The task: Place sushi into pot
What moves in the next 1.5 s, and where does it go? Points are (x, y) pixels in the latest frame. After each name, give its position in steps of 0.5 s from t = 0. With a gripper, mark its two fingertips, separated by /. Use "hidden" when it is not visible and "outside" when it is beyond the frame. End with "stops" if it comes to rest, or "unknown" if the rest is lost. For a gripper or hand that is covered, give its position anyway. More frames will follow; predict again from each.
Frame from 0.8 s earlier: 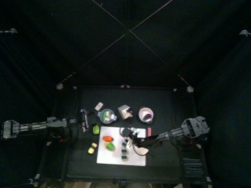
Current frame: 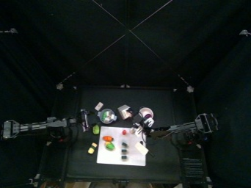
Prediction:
left gripper: (95, 114)/(97, 124) (97, 115)/(99, 125) (101, 118)/(102, 128) (101, 118)/(102, 128)
right gripper: (132, 127)/(141, 118) (139, 119)/(149, 111) stops

